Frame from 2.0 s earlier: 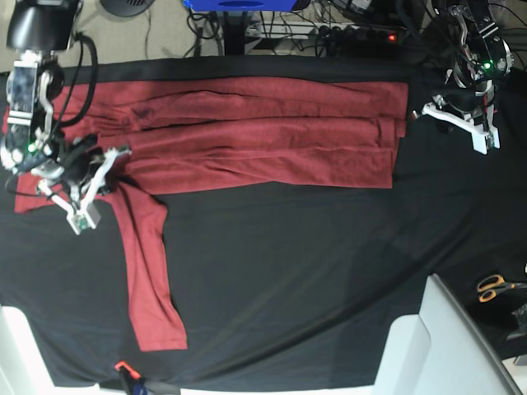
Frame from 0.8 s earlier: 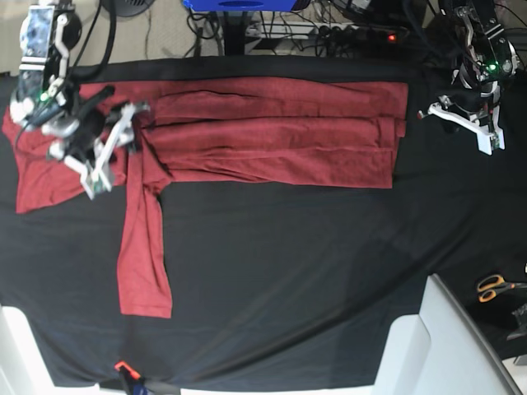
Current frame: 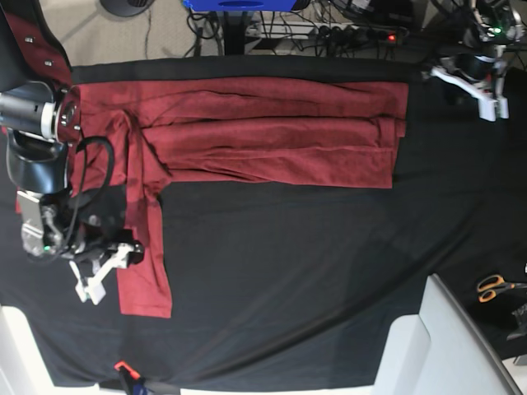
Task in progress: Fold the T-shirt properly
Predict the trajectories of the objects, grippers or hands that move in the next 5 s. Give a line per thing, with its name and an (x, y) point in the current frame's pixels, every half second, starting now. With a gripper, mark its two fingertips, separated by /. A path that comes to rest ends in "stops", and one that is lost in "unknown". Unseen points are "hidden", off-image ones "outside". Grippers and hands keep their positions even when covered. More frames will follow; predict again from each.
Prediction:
red long-sleeved T-shirt: (193, 148) (193, 148) (193, 147) (196, 140) stops
robot's left gripper: (454, 103)/(454, 104) (460, 91)/(460, 91) (458, 92)/(458, 92) (459, 104)/(459, 104) (459, 104)/(458, 104) (459, 105)/(458, 105) (459, 104)/(458, 104) (458, 103)/(458, 103) (462, 101)/(462, 101) (454, 116)/(454, 116) (470, 133)/(437, 144)
robot's right gripper: (139, 262)/(121, 259) (133, 255)/(116, 251) (127, 275)/(126, 275) (136, 237)/(136, 238) (216, 169)/(215, 169) (264, 134)/(263, 134) (263, 139)/(263, 139) (253, 153)/(252, 154) (222, 193)/(194, 209) (50, 200)/(49, 200) (42, 165)/(41, 165)

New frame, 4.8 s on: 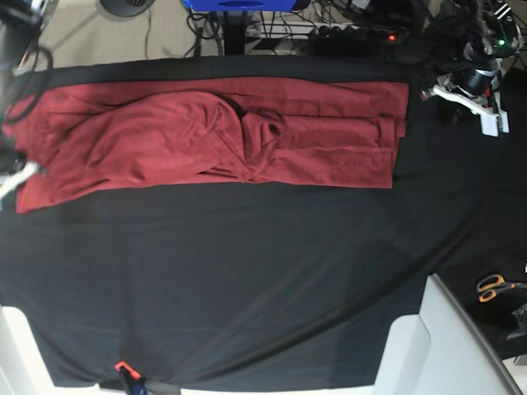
red long-sleeved T-shirt: (198, 137) (198, 137) (198, 137) (198, 137) (233, 136) (225, 136) (204, 137) (193, 137) (184, 137) (180, 137) (179, 137)
robot's left gripper: (446, 124)/(446, 124) (435, 141)/(403, 148) (394, 143)/(365, 148) (375, 143)/(374, 144) (433, 133)/(431, 134) (404, 139)/(401, 139) (321, 152)/(318, 151) (249, 162)/(246, 161) (209, 165)/(206, 164) (195, 156)/(192, 155) (178, 151)/(167, 145)
robot's right gripper: (22, 193)/(21, 193) (63, 149)/(63, 149) stops

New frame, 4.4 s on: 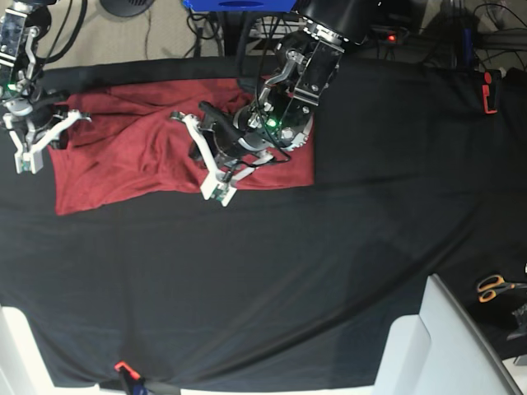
robot's left gripper: (196, 156)/(193, 155) (185, 154)/(180, 152) (159, 147)/(138, 131) (237, 174)/(237, 174) (231, 177)/(231, 177) (208, 160)/(208, 160) (180, 135)/(180, 135) (192, 161)/(192, 160) (211, 152)/(211, 152) (203, 139)/(203, 139) (184, 113)/(183, 113)

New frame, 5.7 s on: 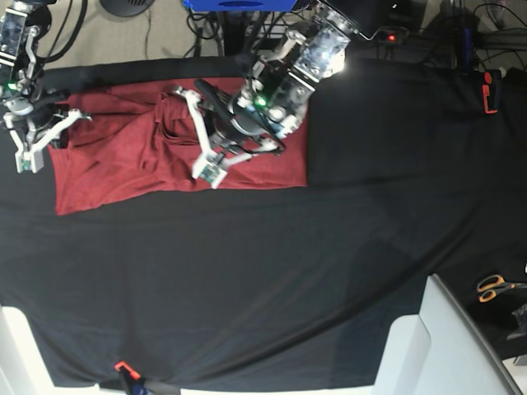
robot's left gripper: (205, 137)/(205, 137) (208, 143)/(208, 143) (194, 164)/(194, 163) (178, 199)/(178, 199) (189, 152)/(189, 152) (180, 136)/(180, 136) (173, 132)/(173, 132) (184, 167)/(184, 167) (181, 186)/(181, 186) (180, 170)/(180, 170) (184, 142)/(184, 142)

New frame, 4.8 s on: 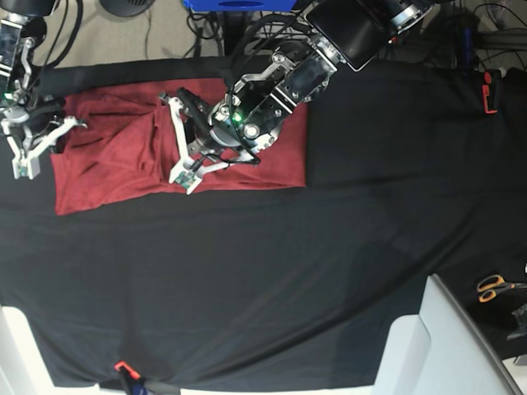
robot's left gripper: (187, 141)/(187, 141) (189, 134)/(189, 134) (179, 118)/(179, 117) (190, 144)/(190, 144) (381, 151)/(380, 151) (452, 85)/(452, 85) (448, 78)/(448, 78) (448, 76)/(448, 76) (446, 76)/(446, 76) (446, 78)/(446, 78) (442, 83)/(442, 83)
robot's right gripper: (60, 155)/(59, 155) (60, 155)/(60, 155) (60, 155)/(60, 155) (61, 151)/(61, 151) (87, 152)/(87, 152) (166, 174)/(141, 189) (180, 170)/(155, 183) (170, 176)/(168, 176) (162, 186)/(161, 186) (163, 181)/(148, 187) (105, 215)/(69, 221)

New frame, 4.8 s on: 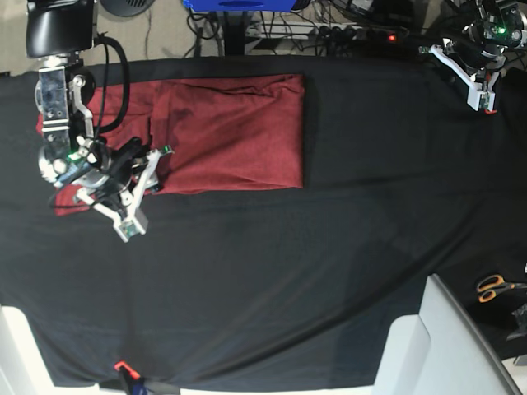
red long-sleeved T-shirt: (173, 138) (173, 138) (173, 138) (173, 138) (173, 138) (173, 138) (176, 138) (181, 138) (187, 137) (195, 137) (214, 136)
robot's left gripper: (447, 79)/(447, 79) (435, 83)/(435, 83) (433, 87)/(432, 87) (433, 87)/(433, 87) (433, 87)/(433, 87) (432, 85)/(432, 85) (430, 83)/(430, 83) (431, 85)/(431, 85) (431, 85)/(430, 85) (431, 85)/(431, 85) (431, 92)/(430, 91)
robot's right gripper: (161, 191)/(144, 198) (35, 202)/(3, 191) (38, 173)/(19, 152) (67, 156)/(38, 144) (80, 169)/(51, 157) (90, 164)/(63, 151) (103, 154)/(75, 146) (118, 154)/(96, 148) (115, 146)/(113, 145) (110, 160)/(107, 160) (184, 149)/(181, 151)

